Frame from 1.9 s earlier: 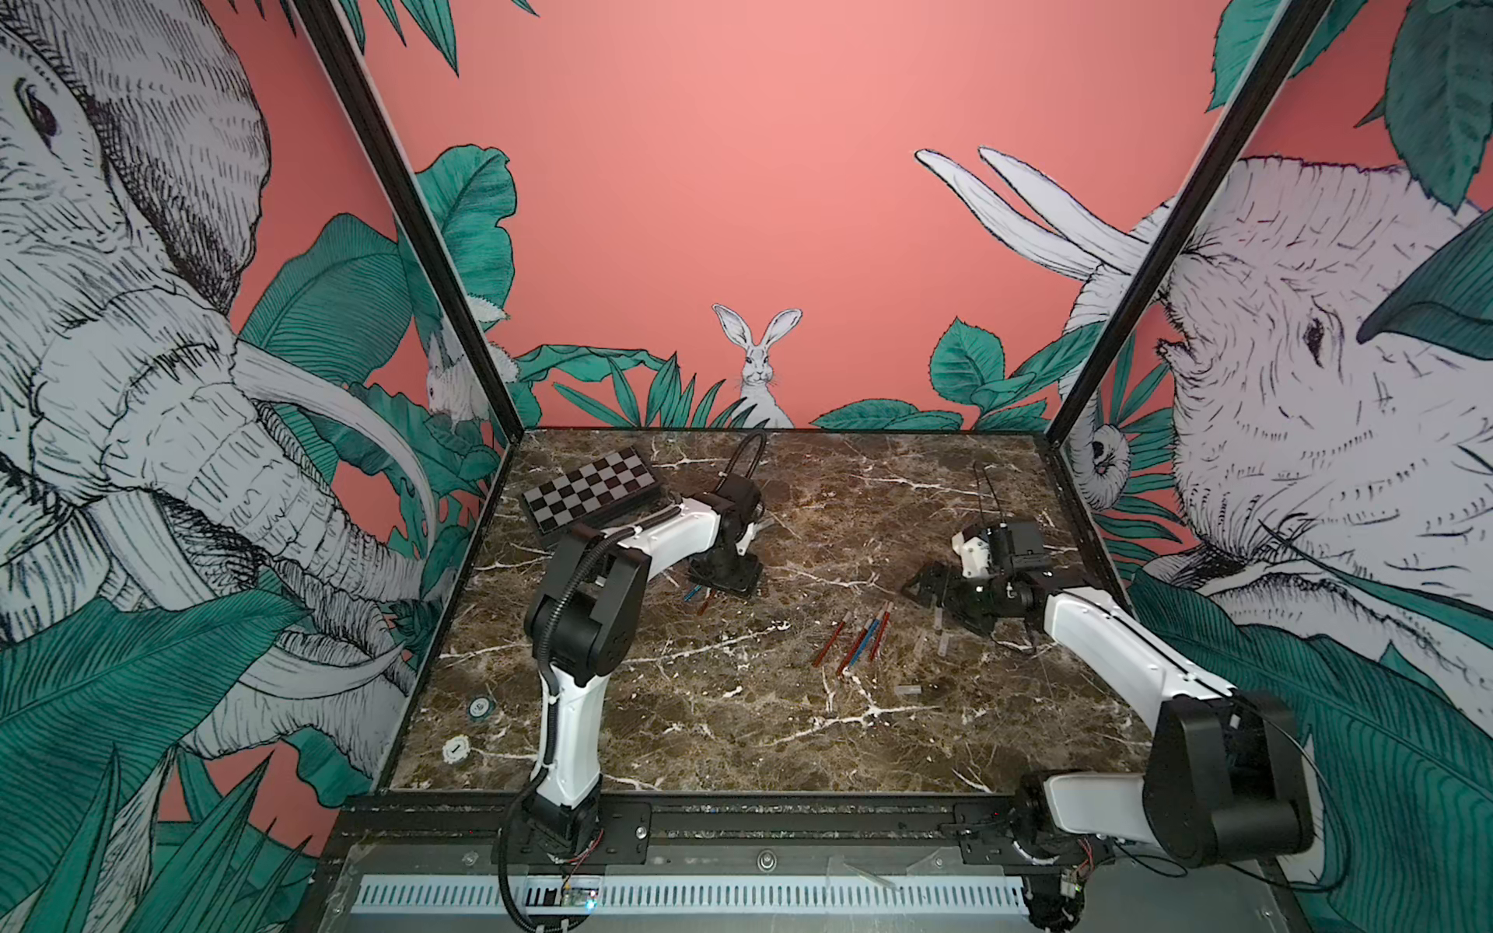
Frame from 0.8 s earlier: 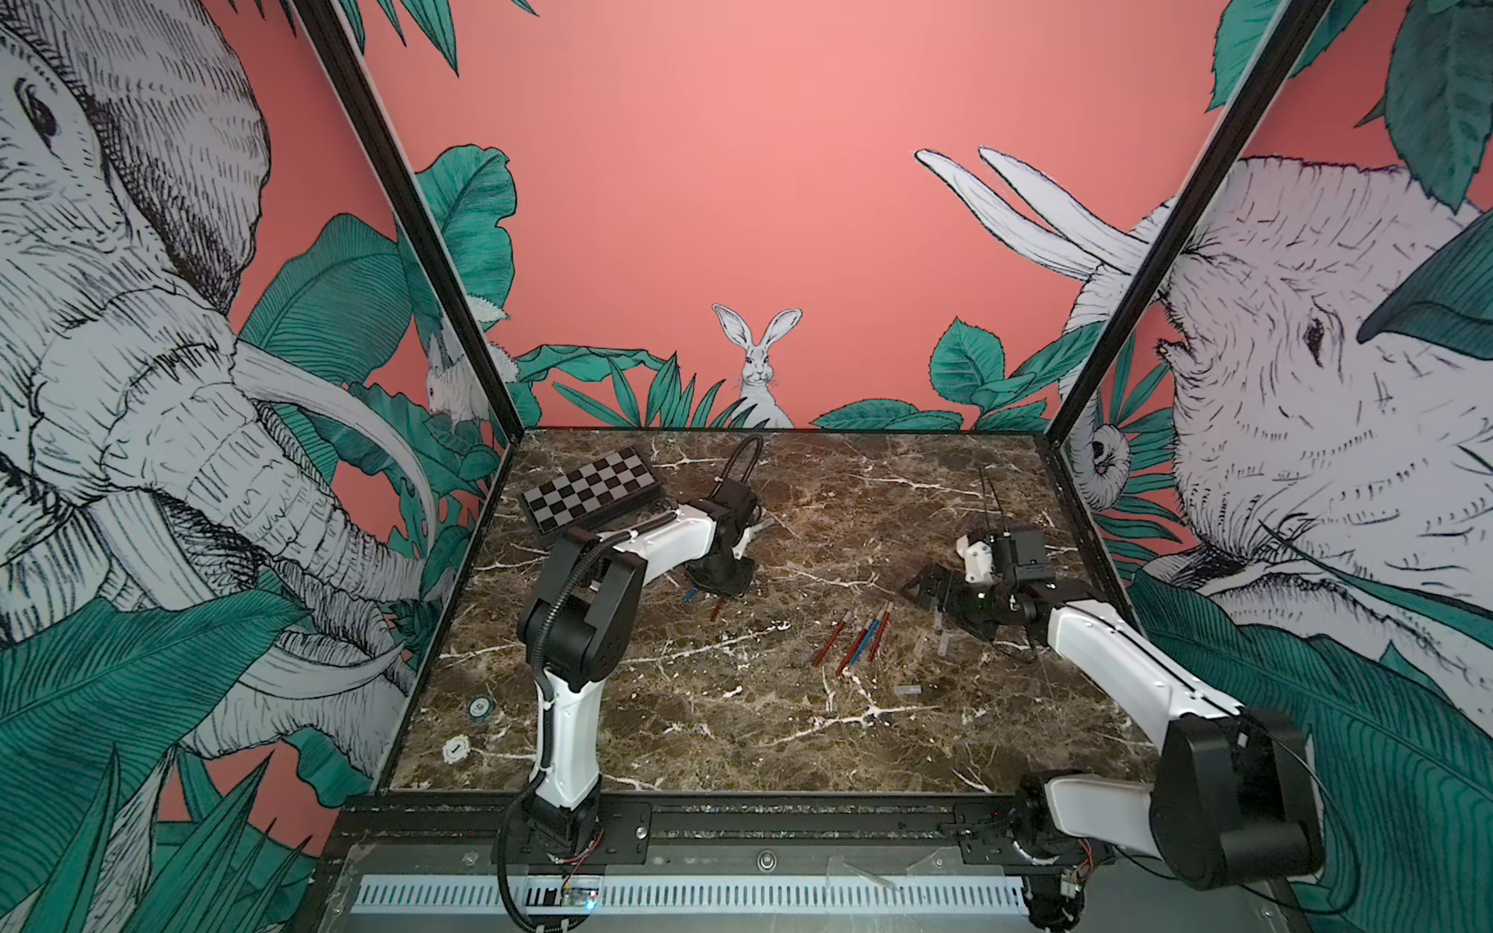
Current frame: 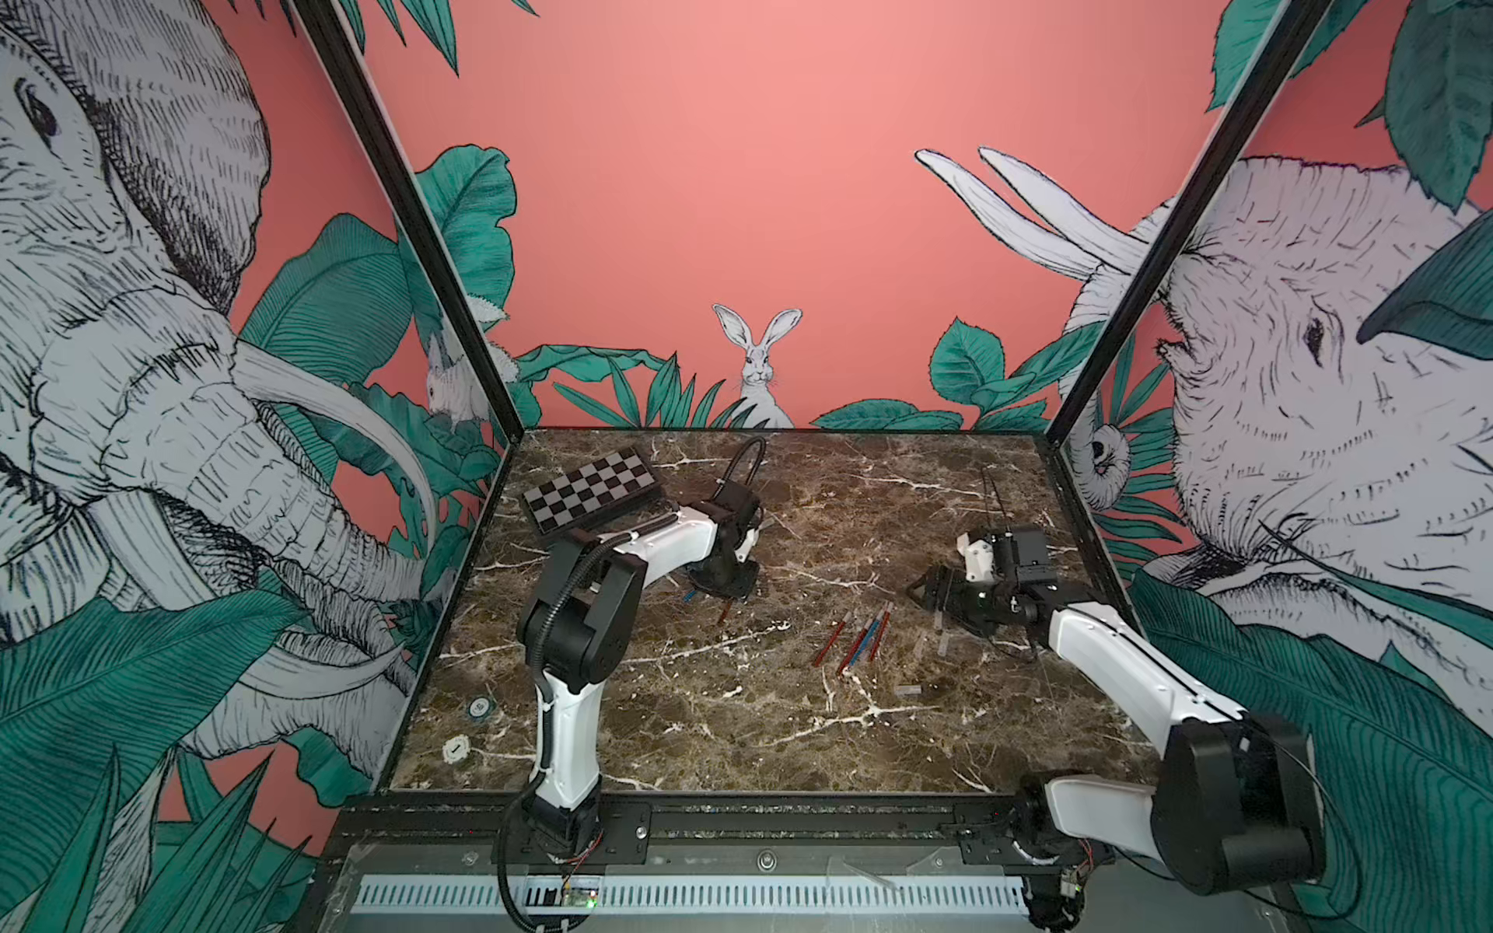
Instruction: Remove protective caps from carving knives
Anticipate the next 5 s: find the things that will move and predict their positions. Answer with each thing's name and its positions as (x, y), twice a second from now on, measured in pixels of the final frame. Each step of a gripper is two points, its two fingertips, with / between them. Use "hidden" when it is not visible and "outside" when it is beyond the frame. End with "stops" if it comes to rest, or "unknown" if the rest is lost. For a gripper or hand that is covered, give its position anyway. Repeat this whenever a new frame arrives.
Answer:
red carving knife: (728, 604) (761, 607) (794, 610) (814, 611) stops
translucent protective cap: hidden hidden hidden (831, 585) (831, 585) (831, 585) (831, 583) (831, 583) (833, 580) (837, 574) (851, 561)
left gripper: (728, 595)/(737, 597) (760, 598)/(770, 602) (792, 602)/(802, 606) (812, 604)/(821, 609) stops
right gripper: (905, 588)/(912, 602) (879, 581)/(886, 595) (853, 573)/(860, 587) (834, 570)/(841, 584) (828, 571)/(835, 585) (828, 572)/(834, 585) (828, 574)/(833, 583) (829, 575)/(833, 582) (831, 571)/(836, 578) (835, 565)/(839, 574) (848, 556)/(853, 563)

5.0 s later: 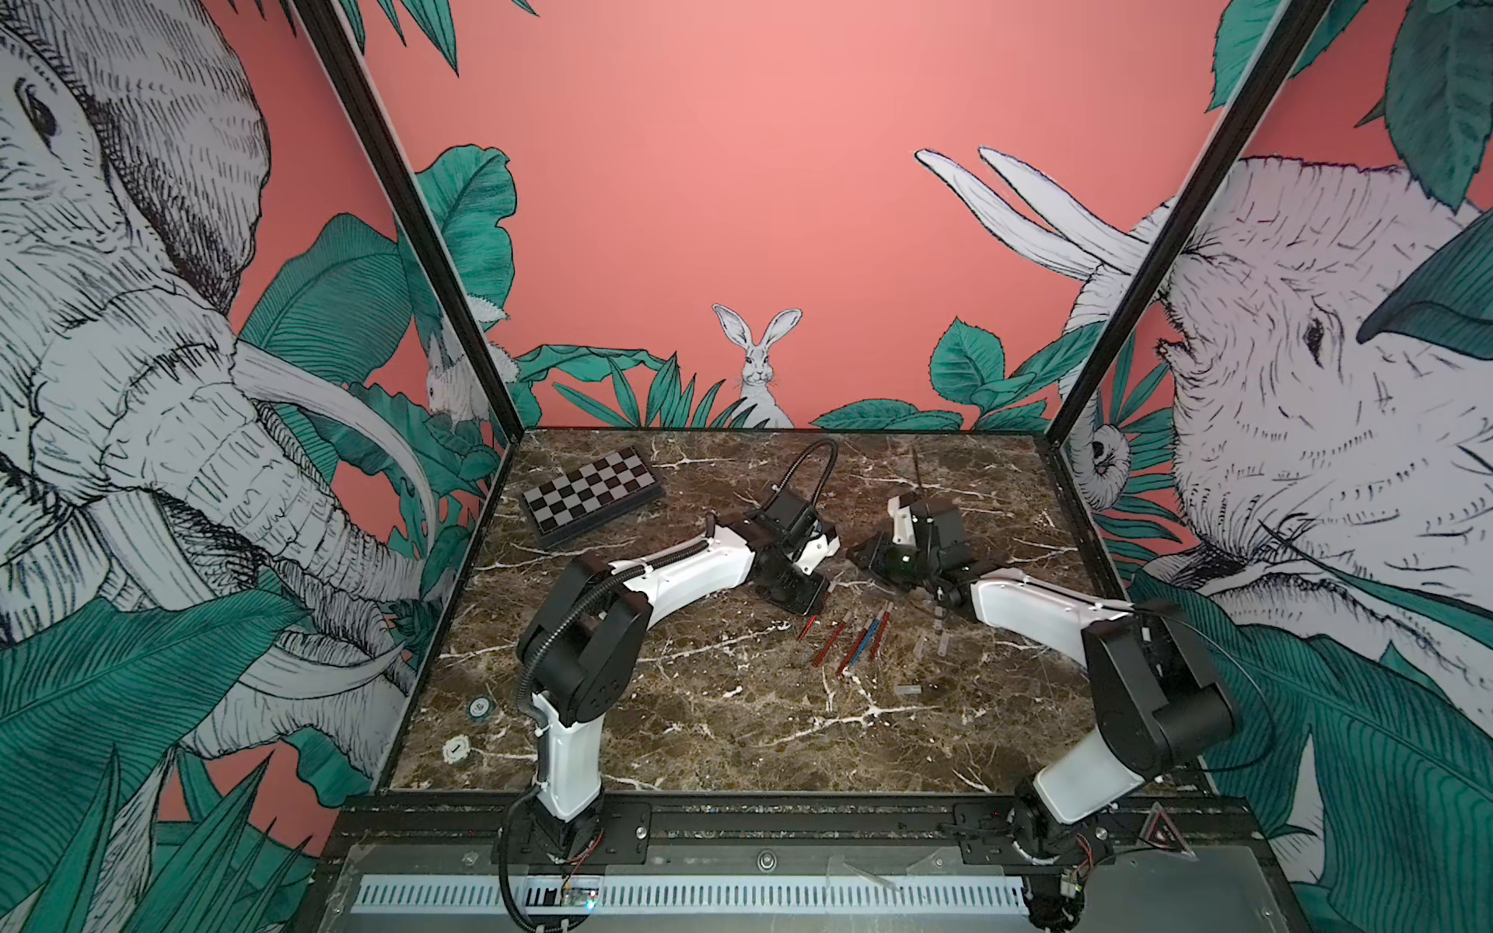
red carving knife: (812, 616) (798, 641) (799, 640) (800, 639) (801, 640) (807, 643) (819, 646) stops
translucent protective cap: (851, 560) (880, 543) (906, 578) (919, 606) (898, 611) stops
left gripper: (810, 609)/(819, 613) (798, 630)/(807, 634) (799, 627)/(810, 632) (800, 625)/(812, 630) (800, 625)/(813, 630) (801, 623)/(818, 628) (797, 611)/(815, 616) (754, 590)/(773, 594) (717, 574)/(736, 579) (703, 575)/(722, 582) (702, 577)/(721, 584)
right gripper: (849, 555)/(854, 562) (880, 539)/(882, 548) (905, 572)/(909, 582) (923, 594)/(928, 605) (920, 585)/(927, 599) (921, 585)/(928, 599) (916, 584)/(923, 598) (902, 575)/(909, 589) (891, 568)/(898, 582) stops

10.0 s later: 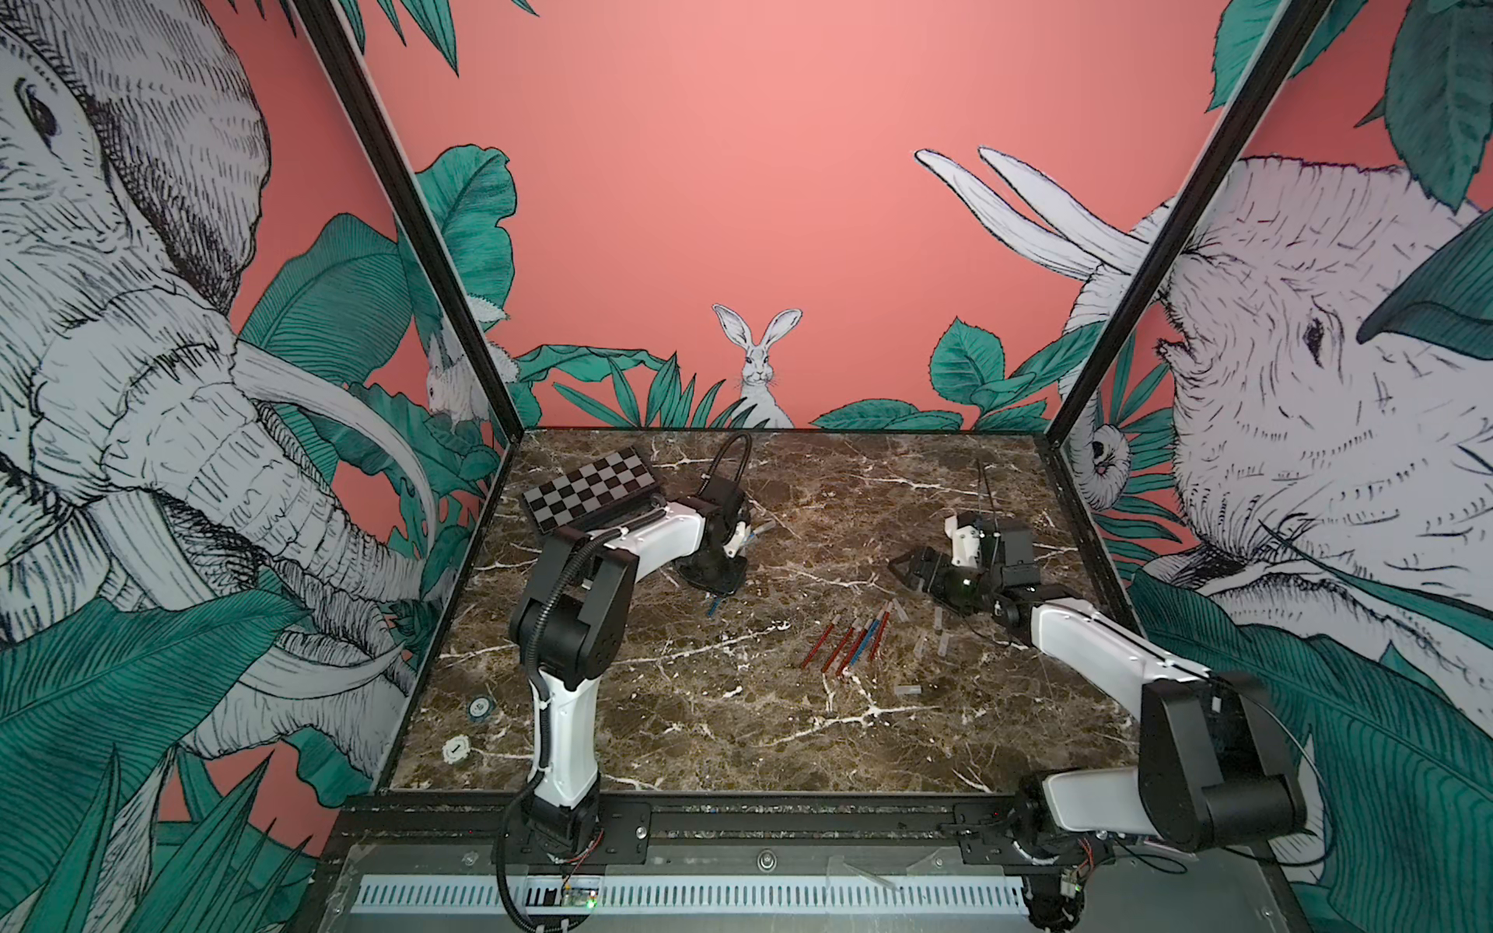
blue carving knife: (716, 597) (719, 597) (728, 595) (738, 593) (761, 597) (778, 613) stops
left gripper: (714, 590)/(725, 595) (716, 590)/(725, 595) (726, 588)/(735, 593) (735, 586)/(745, 591) (761, 592)/(770, 596) (774, 598)/(784, 602) (770, 605)/(785, 610) (770, 611)/(786, 615) stops
right gripper: (887, 560)/(893, 574) (889, 560)/(896, 574) (890, 560)/(897, 574) (891, 560)/(898, 574) (860, 564)/(867, 578) (836, 565)/(843, 579) (840, 563)/(847, 577) (855, 564)/(862, 578) (869, 568)/(876, 582) stops

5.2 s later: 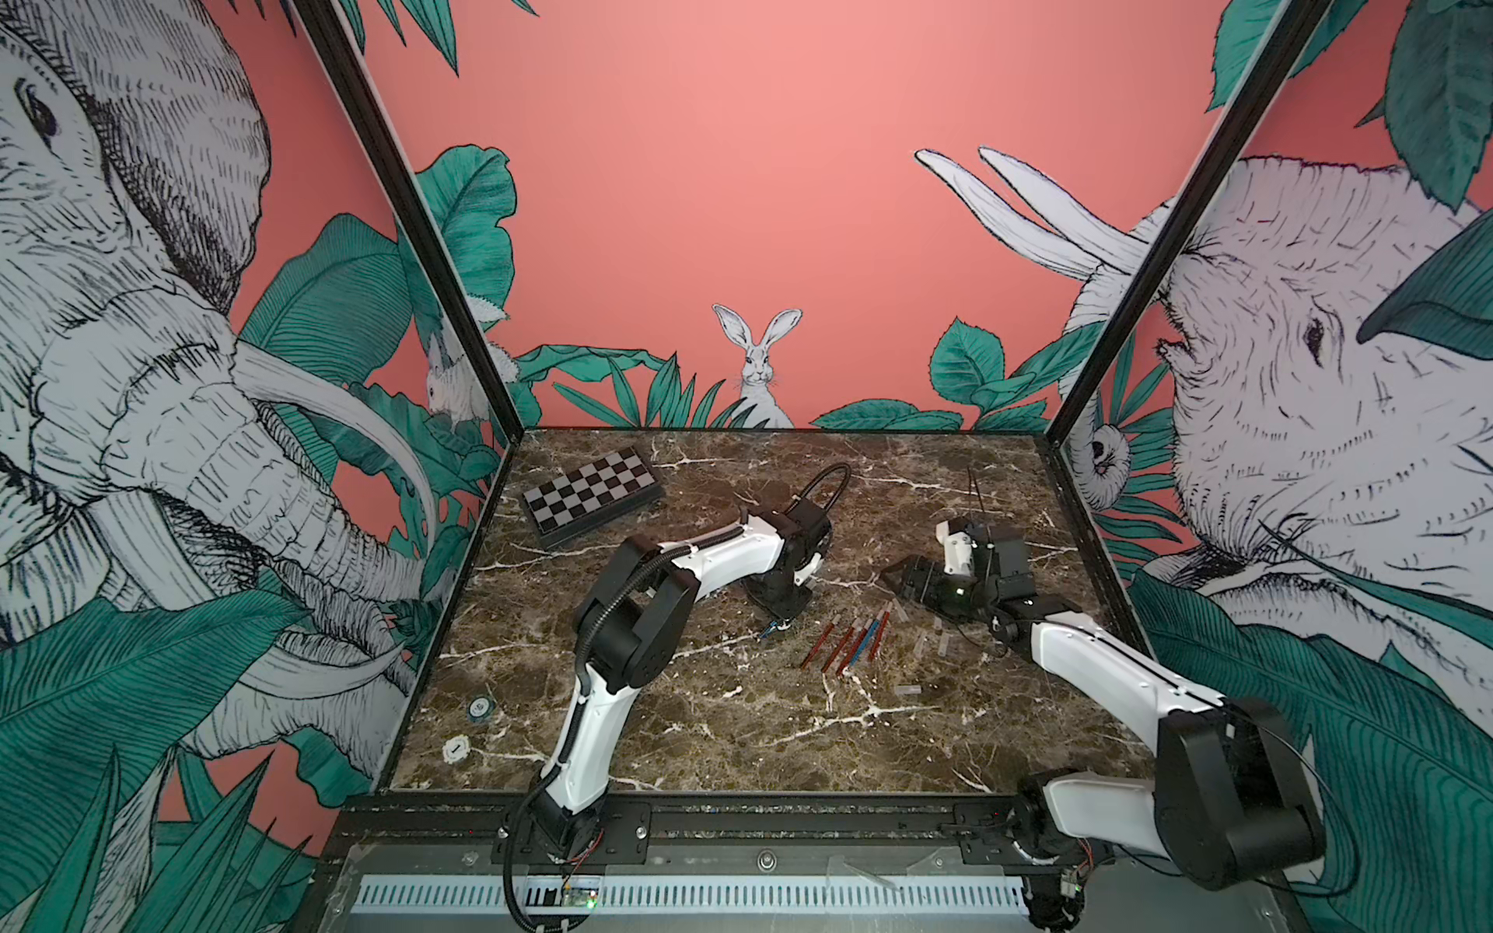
blue carving knife: (781, 623) (784, 620) (785, 620) (796, 615) (815, 607) (819, 610) (819, 611) (819, 613) (818, 618) (812, 626) (806, 632)
left gripper: (779, 616)/(793, 620) (784, 613)/(793, 618) (785, 613)/(794, 618) (796, 608)/(805, 613) (812, 600)/(822, 605) (817, 602)/(826, 606) (817, 603)/(826, 607) (817, 605)/(826, 610) (816, 608)/(825, 613) (810, 617)/(820, 621) (806, 623)/(815, 627)
right gripper: (880, 571)/(887, 585) (877, 571)/(884, 585) (876, 567)/(883, 581) (864, 566)/(871, 580) (842, 567)/(849, 581) (834, 565)/(841, 579) (833, 567)/(840, 581) (834, 568)/(840, 580) (835, 568)/(840, 578) (841, 558)/(845, 569) (846, 551)/(851, 563)

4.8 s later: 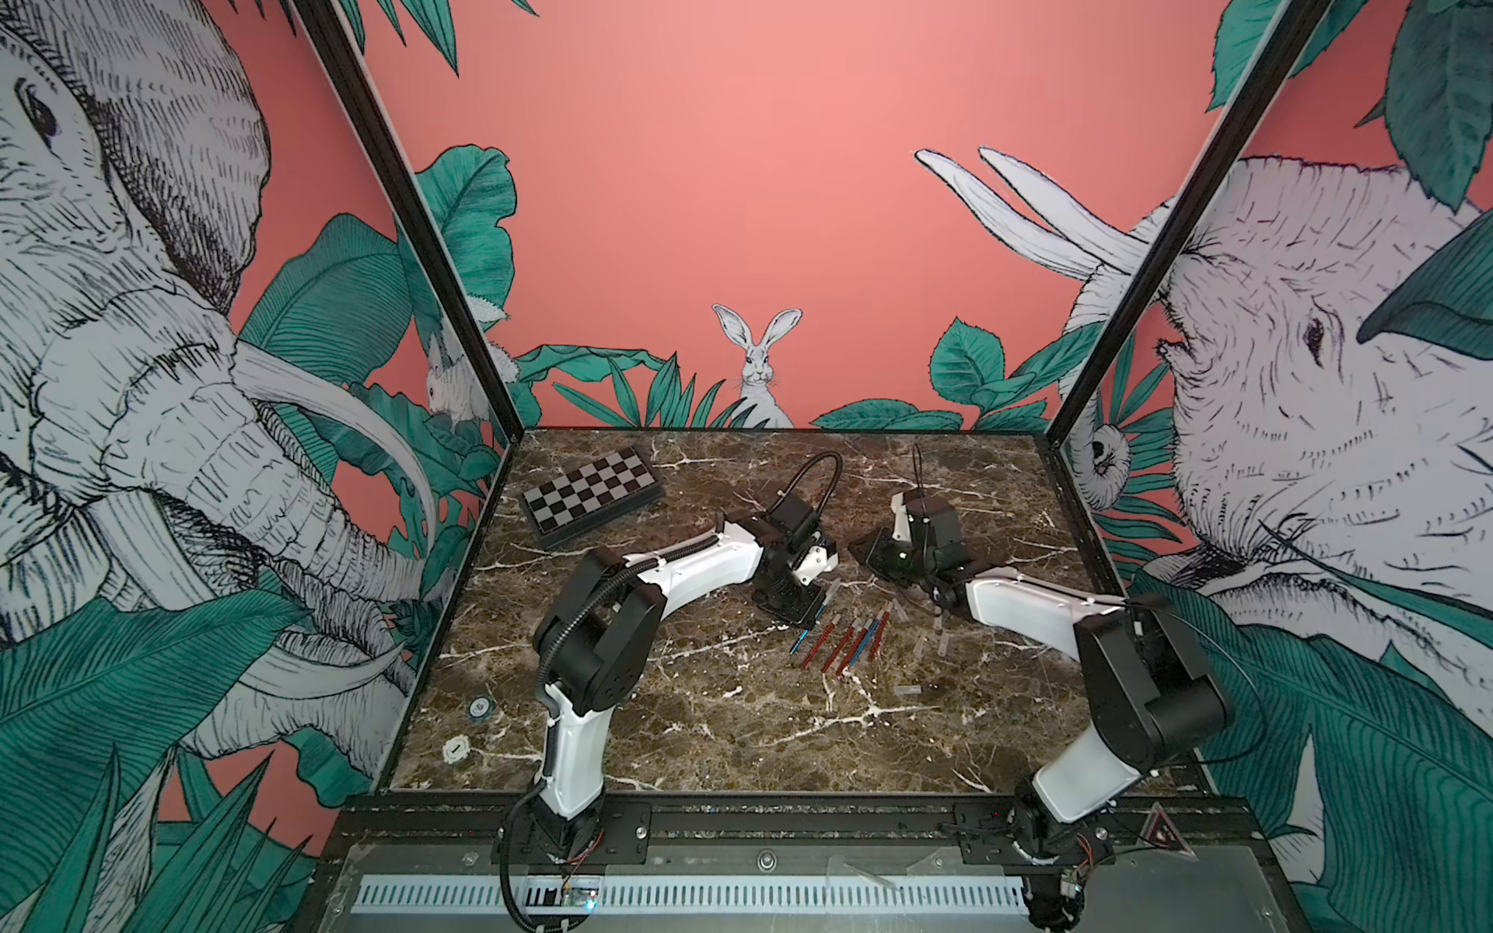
right gripper: (849, 546)/(854, 557) (841, 558)/(847, 571) (834, 571)/(840, 585) (829, 576)/(836, 590) (828, 576)/(835, 590) (827, 576)/(834, 590) (826, 575)/(833, 589) (826, 572)/(831, 585) (828, 570)/(832, 579) stops

